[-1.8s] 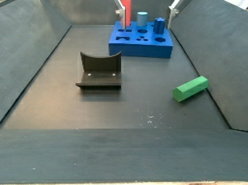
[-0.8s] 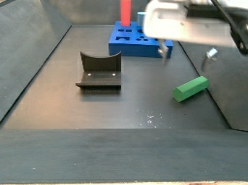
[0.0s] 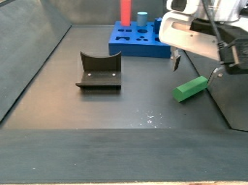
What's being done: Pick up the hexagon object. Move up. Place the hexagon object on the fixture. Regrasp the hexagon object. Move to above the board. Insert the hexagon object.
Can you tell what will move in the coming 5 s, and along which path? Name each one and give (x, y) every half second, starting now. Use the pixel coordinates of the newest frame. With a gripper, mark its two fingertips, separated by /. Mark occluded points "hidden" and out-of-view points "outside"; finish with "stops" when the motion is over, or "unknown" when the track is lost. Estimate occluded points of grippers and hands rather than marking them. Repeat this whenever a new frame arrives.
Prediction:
gripper: (176, 71)/(206, 83) (176, 79)/(204, 95) (176, 79)/(198, 96) (174, 81)/(197, 97) (175, 80)/(197, 94) (176, 82)/(198, 97) (178, 88)/(202, 105) (172, 90)/(194, 107) (171, 88)/(193, 104) (177, 92)/(187, 100) (179, 92)/(189, 100)

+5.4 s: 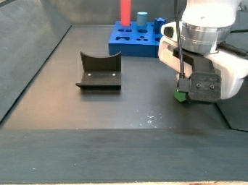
green hexagonal prism: (192, 89) (195, 81) (199, 70) (202, 60) (208, 46) (206, 31) (187, 21) (167, 18) (148, 15) (136, 14) (126, 14)
gripper: (179, 91)/(189, 99) (181, 83)/(192, 91) (183, 74)/(194, 82) (186, 64)/(198, 72) (191, 51)/(205, 58) (193, 33)/(209, 39) (171, 27)/(187, 31) (153, 24)/(169, 26) (137, 23)/(152, 24) (127, 24)/(142, 24) (117, 23)/(133, 23)

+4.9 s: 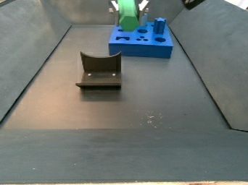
green hexagonal prism: (128, 14) (119, 14) (110, 15) (102, 17) (101, 27) (101, 48) (100, 54) (99, 61) (98, 65) stops
gripper: (119, 23)/(135, 23) (109, 23)/(125, 23) (100, 23)/(116, 23) (93, 23)/(110, 23) (94, 37)/(109, 36) (94, 58)/(108, 57) (88, 74)/(111, 73) (82, 61)/(112, 61) (78, 42)/(111, 42) (78, 21)/(111, 20) (81, 6)/(113, 4)

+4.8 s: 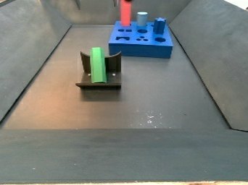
green hexagonal prism: (98, 65) (98, 65) (98, 65) (98, 65) (98, 65) (98, 65) (98, 65) (98, 65) (98, 65) (101, 63) (101, 46)
gripper: (80, 6)/(113, 4) (81, 7)/(113, 4) (81, 8)/(113, 4) (81, 8)/(115, 5) (81, 5)/(116, 4) (80, 5)/(115, 3) (85, 26)/(117, 23) (87, 46)/(117, 44) (89, 62)/(116, 59) (95, 58)/(108, 57) (94, 39)/(108, 38)

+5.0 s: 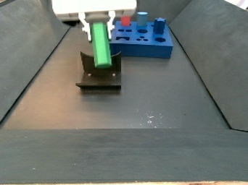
green hexagonal prism: (101, 46) (100, 19) (100, 1) hidden hidden hidden (138, 1) (147, 13) (156, 23) (161, 25) (162, 29)
gripper: (94, 39)/(108, 38) (92, 10)/(109, 10) outside outside outside outside outside (143, 9)/(154, 9) (151, 20)/(162, 20) (159, 21)/(170, 23) (158, 22)/(167, 25)

